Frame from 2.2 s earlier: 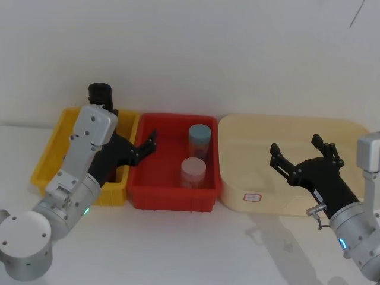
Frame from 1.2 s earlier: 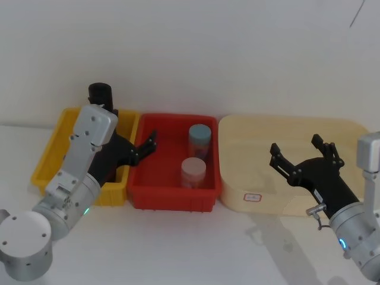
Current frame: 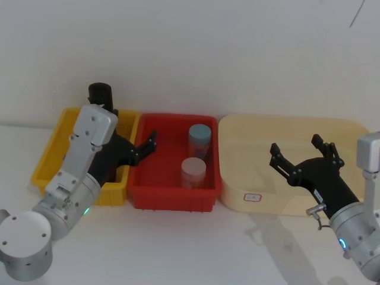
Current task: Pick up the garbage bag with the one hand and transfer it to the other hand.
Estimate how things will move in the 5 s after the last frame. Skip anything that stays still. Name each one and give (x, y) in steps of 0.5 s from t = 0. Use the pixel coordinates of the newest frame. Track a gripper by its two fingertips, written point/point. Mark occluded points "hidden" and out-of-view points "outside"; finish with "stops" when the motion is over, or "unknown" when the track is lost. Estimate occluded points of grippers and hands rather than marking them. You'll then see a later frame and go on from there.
left gripper: (115, 112)/(154, 133) (115, 112)/(154, 133) (115, 112)/(154, 133) (115, 112)/(154, 133) (115, 110)/(154, 131) (115, 108)/(154, 130) (113, 105)/(154, 126) (73, 103)/(115, 122) (32, 102)/(76, 118) (33, 109)/(75, 124) (47, 120)/(86, 137)

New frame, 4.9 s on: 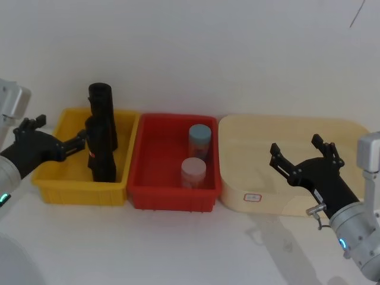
left gripper: (43, 118)/(84, 134) (57, 127)/(93, 147) (70, 129)/(105, 148) (79, 129)/(115, 145) (79, 133)/(115, 149) (82, 136)/(118, 149) (85, 133)/(119, 146) (85, 131)/(120, 143) (86, 131)/(116, 142) (86, 132)/(113, 142) (86, 132)/(113, 142)
right gripper: (274, 147)/(316, 138) (274, 147)/(316, 138) (274, 147)/(316, 138) (274, 147)/(316, 138) (274, 147)/(316, 138) (274, 147)/(316, 138) (274, 147)/(316, 138) (274, 147)/(316, 138) (274, 147)/(316, 138) (268, 145)/(308, 136) (248, 142)/(286, 133)

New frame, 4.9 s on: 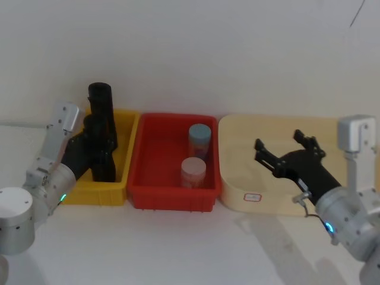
small jar with pink lid: (194, 173) (194, 173) (194, 173) (194, 173) (194, 173) (194, 173) (194, 173) (194, 173) (194, 173) (213, 157) (242, 133)
right gripper: (258, 142)/(297, 134) (220, 143)/(254, 131) (199, 151)/(233, 137) (184, 158)/(217, 143) (179, 163)/(211, 148) (177, 166)/(208, 152) (178, 169)/(207, 155) (180, 171)/(206, 158) (181, 171)/(205, 159) (201, 153)/(225, 142) (230, 127)/(256, 117)

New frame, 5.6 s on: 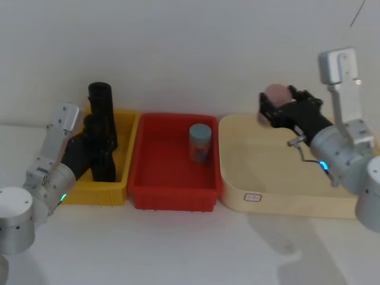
black garbage bag roll: (100, 148) (100, 148) (100, 148) (101, 145) (114, 120) (144, 96) (183, 88) (208, 87) (216, 88) (219, 90) (225, 91)
small jar with pink lid: (274, 105) (280, 137) (280, 164) (263, 167) (260, 167) stops
left gripper: (86, 132)/(113, 142) (86, 132)/(113, 142) (86, 131)/(113, 141) (87, 125)/(113, 135) (99, 95)/(127, 105) (131, 72)/(159, 83) (170, 64)/(199, 75) (194, 62)/(224, 74) (201, 63)/(231, 75) (204, 65)/(233, 77) (211, 67)/(240, 78)
right gripper: (262, 97)/(292, 89) (272, 121)/(304, 114) (280, 141)/(313, 136) (277, 148)/(313, 143) (276, 151)/(312, 145) (272, 154)/(308, 147) (252, 150)/(288, 137) (243, 150)/(278, 134) (237, 145)/(271, 132) (224, 138)/(256, 121) (217, 135)/(247, 113)

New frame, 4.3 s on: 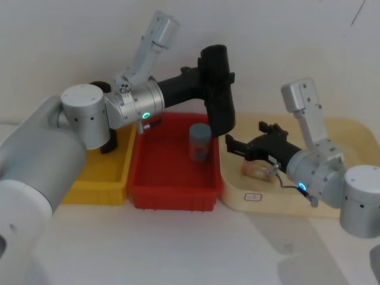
black garbage bag roll: (218, 90) (220, 90) (233, 93) (241, 99) (241, 105) stops
left gripper: (202, 65)/(232, 77) (206, 65)/(235, 77) (219, 68)/(248, 80) (228, 76)/(257, 86) (230, 83)/(258, 94) (228, 84)/(257, 95) (227, 83)/(256, 94) (226, 84)/(255, 96) (228, 83)/(256, 94) stops
right gripper: (228, 138)/(262, 125) (218, 138)/(246, 113) (215, 132)/(247, 112) (217, 128)/(249, 111) (221, 126)/(254, 111) (224, 129)/(257, 114) (224, 130)/(259, 116) (228, 127)/(265, 110) (226, 125)/(260, 110) (222, 120)/(255, 105) (220, 118)/(251, 106)

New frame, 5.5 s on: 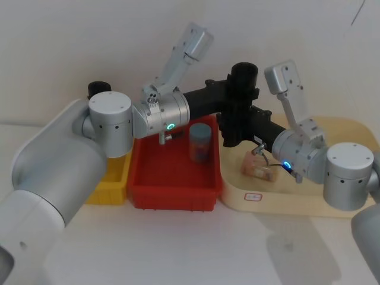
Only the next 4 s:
black garbage bag roll: (238, 105) (238, 105) (237, 105) (256, 101) (294, 101) (310, 126) (322, 140) (327, 139) (327, 138)
left gripper: (230, 79)/(257, 92) (230, 79)/(257, 92) (233, 78)/(262, 95) (237, 78)/(265, 98) stops
right gripper: (218, 117)/(246, 107) (218, 116)/(245, 107) (217, 118)/(245, 107) (237, 113)/(264, 104) (275, 112)/(302, 105) (299, 117)/(325, 110) (317, 121)/(342, 113) (321, 123)/(347, 114) (322, 123)/(349, 115)

